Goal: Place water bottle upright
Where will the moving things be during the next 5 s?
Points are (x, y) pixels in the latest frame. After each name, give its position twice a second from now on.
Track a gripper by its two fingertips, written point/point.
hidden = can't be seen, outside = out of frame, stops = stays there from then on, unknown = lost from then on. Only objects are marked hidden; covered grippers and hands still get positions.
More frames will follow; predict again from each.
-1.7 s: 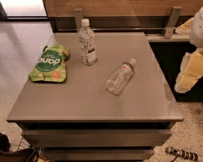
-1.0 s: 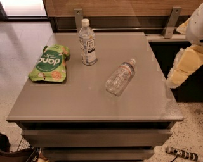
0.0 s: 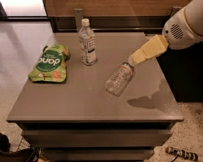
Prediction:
robot gripper with yellow fingers: (131, 61)/(174, 45) (128, 58)/(174, 49) (126, 55)/(175, 53) (123, 55)/(174, 56) (120, 56)/(174, 62) (112, 56)/(164, 66) (106, 58)/(155, 72) (103, 60)/(149, 76) (106, 63)/(147, 79) (109, 65)/(145, 81) (116, 69)/(136, 81)

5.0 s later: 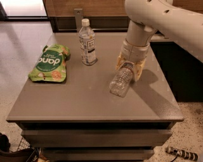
clear ribbed water bottle with red-striped label: (123, 77) (123, 77) (125, 74) (127, 68) (133, 60) (147, 54) (154, 42) (153, 30) (146, 29) (140, 37) (140, 44)
robot gripper with yellow fingers: (116, 69)/(136, 81) (118, 70)/(134, 80) (119, 67)/(135, 76) (122, 62)/(138, 71) (128, 53)/(143, 61) (138, 47)/(155, 53) (145, 37)/(159, 44) (145, 26)/(157, 34) (138, 25)/(148, 33) (131, 33)/(141, 36) (131, 44)/(140, 41)

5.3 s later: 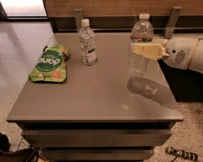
clear ribbed water bottle with red-striped label: (140, 47) (137, 50) (133, 56) (130, 61) (128, 66) (126, 72) (127, 78) (129, 79) (129, 79) (130, 79) (130, 77)
robot gripper with yellow fingers: (132, 48)/(140, 42) (129, 53)/(136, 46) (125, 59)/(133, 51) (122, 65)/(130, 56) (120, 71)/(128, 60) (119, 77)/(127, 65) (119, 83)/(127, 70) (121, 84)/(130, 71) (122, 84)/(131, 72) (121, 86)/(131, 71) (120, 89)/(133, 68)

